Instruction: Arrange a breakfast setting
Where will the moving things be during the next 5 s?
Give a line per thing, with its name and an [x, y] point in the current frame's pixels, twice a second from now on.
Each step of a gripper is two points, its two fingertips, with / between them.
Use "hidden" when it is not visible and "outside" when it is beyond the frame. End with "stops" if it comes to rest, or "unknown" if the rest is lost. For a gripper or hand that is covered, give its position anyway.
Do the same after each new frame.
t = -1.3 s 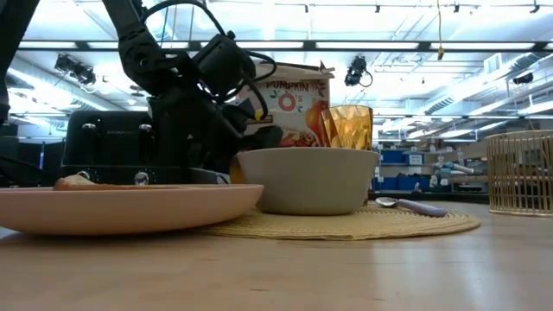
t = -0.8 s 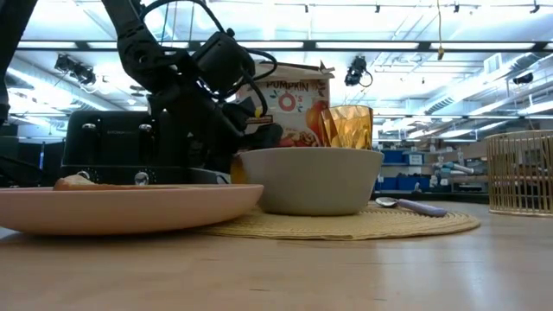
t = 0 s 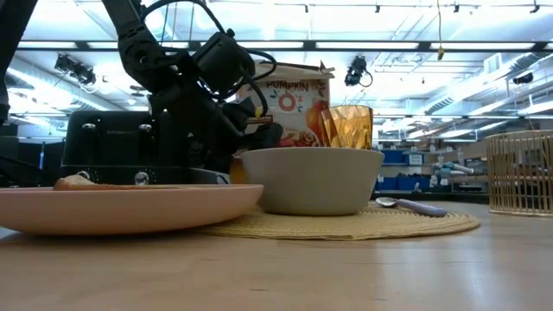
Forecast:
robot's left gripper: [247, 174]/[279, 171] [248, 164]/[281, 159] [248, 157]/[280, 151] [252, 88]/[276, 61] [240, 8]/outside [204, 12]/outside [177, 35]/[172, 1] [159, 82]/[153, 58] [155, 87]/[140, 65] stops
robot's right gripper: outside outside outside outside outside [362, 23]/[361, 28] outside/[409, 1] [432, 34]/[429, 40] [433, 71]/[430, 77] stops

